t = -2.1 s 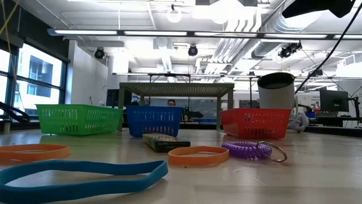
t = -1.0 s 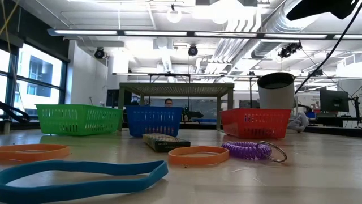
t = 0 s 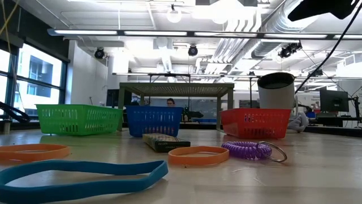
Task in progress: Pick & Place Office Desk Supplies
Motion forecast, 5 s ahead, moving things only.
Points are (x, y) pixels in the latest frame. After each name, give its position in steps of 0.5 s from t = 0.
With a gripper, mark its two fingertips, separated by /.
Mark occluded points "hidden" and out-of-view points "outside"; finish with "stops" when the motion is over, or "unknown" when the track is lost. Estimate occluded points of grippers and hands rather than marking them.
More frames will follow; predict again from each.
flat yellow box: hidden (81, 52) (79, 79) (82, 100) (86, 105) (92, 104) (94, 103) hidden hidden hidden hidden
robot's left gripper: outside (83, 46)/(83, 41) (77, 83)/(81, 83) (79, 105)/(82, 104) (90, 109)/(93, 108) (93, 107)/(97, 105) (95, 106)/(99, 104) (94, 106)/(98, 103) (99, 73)/(99, 66) (28, 46)/outside outside
robot's right gripper: outside/(290, 18) outside/(289, 18) outside/(281, 17) outside outside outside outside outside outside outside/(251, 4) outside/(240, 14)

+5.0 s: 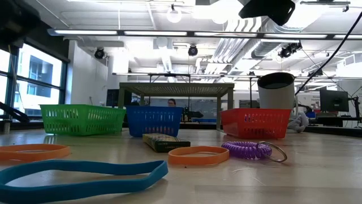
orange rubber band: (31, 152) (31, 152) (31, 152) (30, 152) (29, 152) (30, 152) (34, 149) (49, 128) (121, 77) (152, 70) (155, 92)
robot's left gripper: outside outside outside (53, 115)/(2, 108) (67, 148)/(17, 169) (54, 159)/(27, 170) (48, 162)/(47, 162) (65, 111)/(65, 111) (150, 43)/(150, 43) (155, 72)/(155, 72) (155, 87)/(155, 87)
robot's right gripper: outside/(240, 14) outside/(239, 13) outside/(240, 11) outside outside/(235, 5) outside/(235, 11) outside outside outside outside outside

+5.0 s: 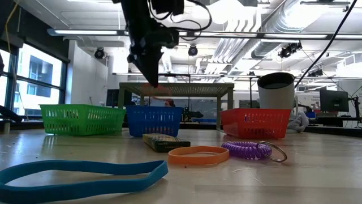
orange rubber band: (155, 91) (155, 103) hidden hidden hidden hidden hidden hidden hidden hidden hidden
purple coil keychain with metal ring: (252, 151) (252, 151) (252, 151) (252, 151) (252, 151) (252, 151) (252, 151) (252, 151) (253, 151) (259, 151) (265, 151)
robot's left gripper: (155, 86)/(155, 86) (153, 98)/(154, 98) (159, 94)/(162, 93) (142, 51)/(140, 44) (43, 59)/(20, 52) (10, 73)/outside (8, 27)/outside (20, 41)/outside (21, 47)/outside (20, 45)/outside (19, 44)/outside
robot's right gripper: outside outside outside outside outside (203, 60)/(199, 68) (201, 123)/(198, 117) (200, 138)/(197, 130) (199, 171)/(197, 160) (202, 169)/(201, 167) (201, 153)/(201, 153)

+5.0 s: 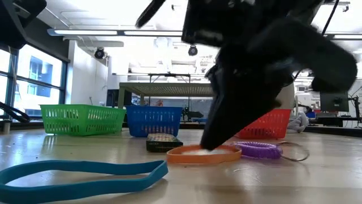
orange rubber band: (204, 154) (218, 80) (233, 7) (188, 4) (160, 45) (154, 90) hidden hidden hidden hidden hidden
robot's left gripper: (19, 44)/outside (18, 41)/outside (46, 26)/(15, 6) (96, 4)/outside outside outside outside outside outside outside outside
robot's right gripper: (203, 150)/(203, 150) (233, 56)/(233, 56) (233, 4)/(233, 4) outside (159, 39)/(159, 39) (160, 91)/(160, 91) (157, 94)/(159, 95) (197, 59)/(201, 68) (256, 52)/(256, 61) (244, 115)/(251, 117) (266, 123)/(262, 121)

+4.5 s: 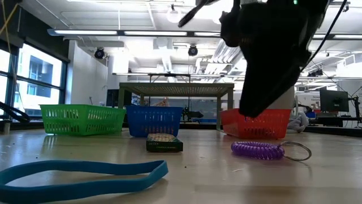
purple coil keychain with metal ring: (267, 151) (267, 151) (267, 151) (263, 149) (252, 146) (270, 133) (288, 121) (276, 116) (263, 111) (250, 106) hidden
robot's right gripper: (244, 115)/(251, 117) (266, 123)/(262, 121) (259, 134)/(254, 129) (259, 148)/(253, 142) (252, 178)/(247, 168) (251, 175)/(251, 175) (274, 113)/(273, 113) (272, 76)/(272, 76) (254, 80)/(254, 80) (248, 101)/(249, 101) (245, 103)/(250, 100)

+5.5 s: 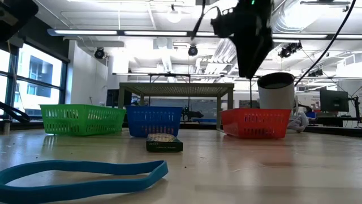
orange rubber band: hidden hidden hidden hidden hidden hidden hidden hidden (41, 69) (101, 82) (149, 92)
robot's left gripper: outside outside outside outside outside outside outside outside (75, 13)/(75, 13) (160, 68)/(160, 68) (155, 97)/(155, 97)
robot's right gripper: (244, 79)/(249, 79) (264, 34)/(266, 47) outside outside outside outside outside outside outside outside outside

